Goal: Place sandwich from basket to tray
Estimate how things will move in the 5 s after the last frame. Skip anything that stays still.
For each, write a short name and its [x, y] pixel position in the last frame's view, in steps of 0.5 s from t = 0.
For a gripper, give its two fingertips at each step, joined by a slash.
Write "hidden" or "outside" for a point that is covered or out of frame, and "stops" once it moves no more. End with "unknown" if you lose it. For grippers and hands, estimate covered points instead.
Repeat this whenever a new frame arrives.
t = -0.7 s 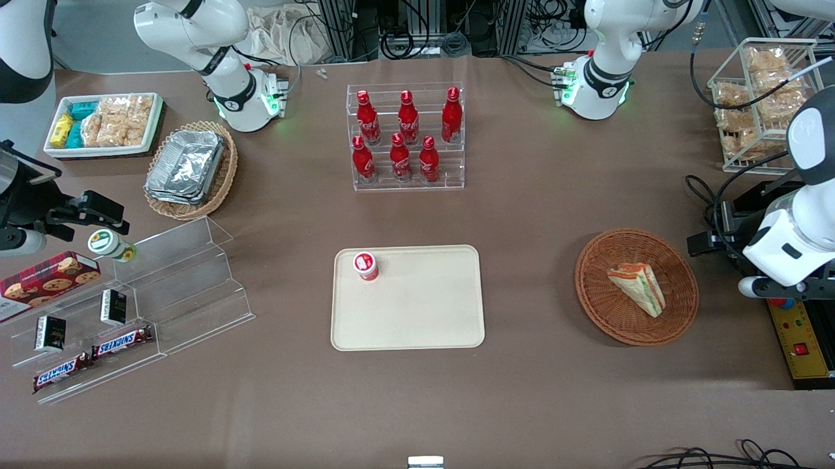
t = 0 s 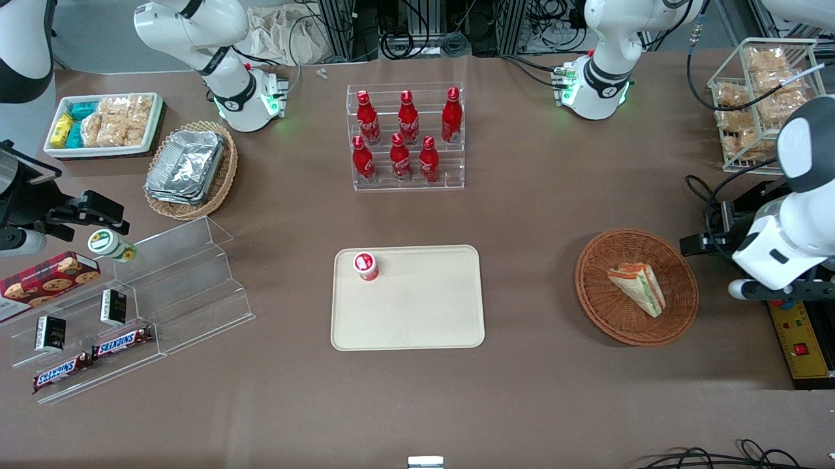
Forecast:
wrapped triangular sandwich: [638, 287] [638, 287] [638, 287] [637, 285] [635, 280] [588, 263] [523, 272] [478, 290] [463, 292] stops
gripper: [684, 254]/[734, 253] [654, 286]/[691, 270] [633, 297]/[658, 274] [627, 299]/[649, 279] [633, 287]/[640, 280] [593, 262]/[599, 259] [515, 264]/[521, 264] [464, 279]/[470, 279] [459, 286]/[466, 286] [453, 279]/[485, 278] [519, 250]/[560, 248]

